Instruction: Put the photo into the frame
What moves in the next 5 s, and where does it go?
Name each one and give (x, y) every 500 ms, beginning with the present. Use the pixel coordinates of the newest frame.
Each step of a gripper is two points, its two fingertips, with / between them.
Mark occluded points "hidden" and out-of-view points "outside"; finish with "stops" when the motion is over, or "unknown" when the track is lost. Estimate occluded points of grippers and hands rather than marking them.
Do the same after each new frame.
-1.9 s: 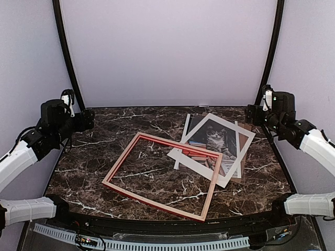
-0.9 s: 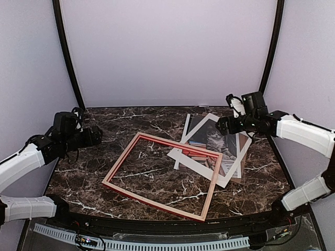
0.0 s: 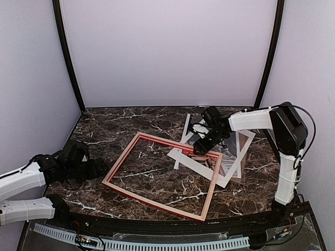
red wooden picture frame: (166, 172) (160, 160) (154, 155) (148, 155) (142, 155) (135, 153) (128, 150) stops
white mat border: (214, 148) (214, 148) (211, 149) (209, 151) stops
robot's left gripper: (91, 175)/(108, 168) (99, 188)/(118, 182) (107, 171)/(126, 166) (109, 163)/(124, 160) (101, 160)/(111, 160) (91, 149)/(98, 150) (90, 139)/(98, 142) (96, 125)/(114, 128) (145, 127)/(159, 128) (167, 138)/(182, 138) (173, 147)/(186, 146)
robot's right gripper: (194, 153)/(203, 146) (198, 154)/(201, 151) (194, 155)/(197, 155) (182, 162)/(187, 161) (183, 156)/(195, 155) (203, 149)/(215, 149) (217, 144)/(230, 145) (230, 143)/(244, 146) (230, 141)/(243, 146) stops

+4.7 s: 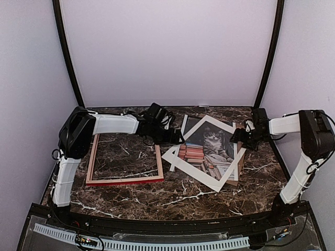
clear plastic sheet: (209, 149) (208, 149) (208, 149) (208, 149) (207, 149) (207, 148) (207, 148) (208, 147) (208, 147) (208, 145) (202, 144)
robot's left gripper: (170, 143)/(184, 142) (174, 148)/(187, 146) (175, 149)/(187, 147) (176, 150)/(186, 148) (176, 149)/(183, 146) (177, 146)/(185, 143) (178, 143)/(186, 141) (182, 139)/(187, 137) (185, 141)/(188, 140) (185, 141)/(185, 141) (177, 132)/(178, 131)
robot's right gripper: (230, 140)/(242, 146) (229, 139)/(239, 146) (229, 139)/(237, 145) (227, 143)/(231, 149) (226, 145)/(231, 150) (226, 145)/(231, 150) (226, 145)/(231, 150) (226, 145)/(231, 150) (226, 146)/(230, 150) (228, 139)/(235, 147) (230, 136)/(238, 142)

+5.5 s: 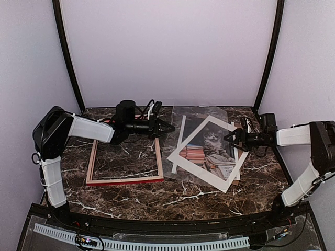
clear plastic sheet: (197, 142) (195, 142) (193, 142) (192, 141) (191, 142) (190, 142) (190, 142) (189, 142) (189, 141) (191, 136) (189, 130)
robot's left gripper: (174, 129)/(174, 129) (172, 129)/(172, 129) (171, 128)/(171, 127) (167, 130)/(167, 130) (162, 138)/(162, 138) (161, 138)/(162, 138) (162, 137)/(162, 137) (161, 139)/(161, 139) (156, 141)/(160, 137) (117, 128)/(129, 123) (89, 134)/(102, 132)
robot's right gripper: (224, 138)/(231, 144) (221, 140)/(227, 146) (218, 142)/(223, 147) (219, 142)/(221, 146) (219, 140)/(220, 142) (217, 140)/(218, 142) (216, 140)/(217, 141) (216, 139)/(216, 140) (215, 137)/(215, 137) (217, 126)/(217, 126) (217, 117)/(217, 117)

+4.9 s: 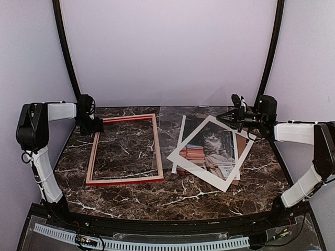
red wooden picture frame: (126, 149) (126, 149) (131, 154) (138, 159) (148, 163) (152, 166) stops
white mat border: (214, 151) (214, 151) (216, 151) (221, 151) (227, 150) (229, 150) stops
clear plastic sheet: (189, 130) (189, 129) (189, 129) (190, 130) (186, 132) (168, 138) (152, 150) (151, 160) (152, 163) stops
cat and books photo: (207, 148) (207, 148) (207, 148) (209, 148) (217, 148) (219, 148) stops
brown backing board: (214, 149) (214, 149) (214, 149) (216, 149) (221, 148) (224, 148) stops
robot's left gripper: (91, 133)/(104, 131) (92, 135)/(100, 135) (97, 137)/(101, 137) (106, 142)/(110, 142) (118, 147)/(122, 146) (112, 141)/(122, 138) (87, 129)/(102, 123) (90, 137)/(106, 131) (95, 139)/(111, 133) stops
robot's right gripper: (217, 118)/(217, 118) (217, 118)/(217, 118) (217, 118)/(217, 118) (218, 120)/(218, 120) (218, 122)/(218, 122) (200, 124)/(200, 124) (170, 138)/(170, 138) (172, 155)/(172, 155) (174, 160)/(174, 161) stops

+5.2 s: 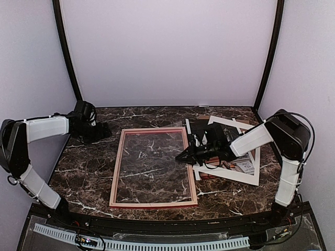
clear plastic sheet: (153, 164) (153, 164) (153, 159) (151, 147) (146, 148) (147, 159) (150, 161) stops
robot's left gripper: (97, 140)/(112, 134) (97, 141)/(113, 135) (98, 142)/(114, 137) (98, 141)/(113, 136) (81, 134)/(97, 128) (85, 137)/(101, 131) (89, 138)/(105, 133) stops
robot's right gripper: (177, 159)/(177, 159) (177, 158)/(177, 158) (176, 155)/(177, 155) (172, 135)/(172, 135) (162, 130)/(162, 130) (170, 154)/(170, 154) (173, 155)/(174, 155) stops

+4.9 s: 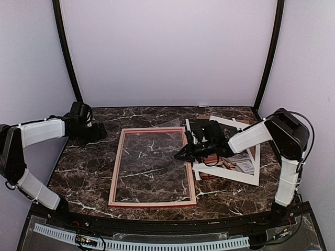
robot's left gripper: (91, 140)/(107, 134) (91, 140)/(107, 134) (91, 140)/(107, 134) (91, 140)/(107, 135) (91, 140)/(108, 135) (92, 140)/(109, 135) (94, 141)/(110, 136) (96, 141)/(112, 136) (101, 141)/(118, 137) stops
robot's right gripper: (175, 157)/(176, 157) (176, 156)/(176, 156) (175, 157)/(175, 157) (176, 158)/(176, 158) (174, 158)/(175, 158) (174, 158)/(174, 158) (174, 159)/(174, 159) (172, 158)/(176, 162) (171, 157)/(179, 162) (173, 158)/(183, 162) (176, 157)/(187, 160)

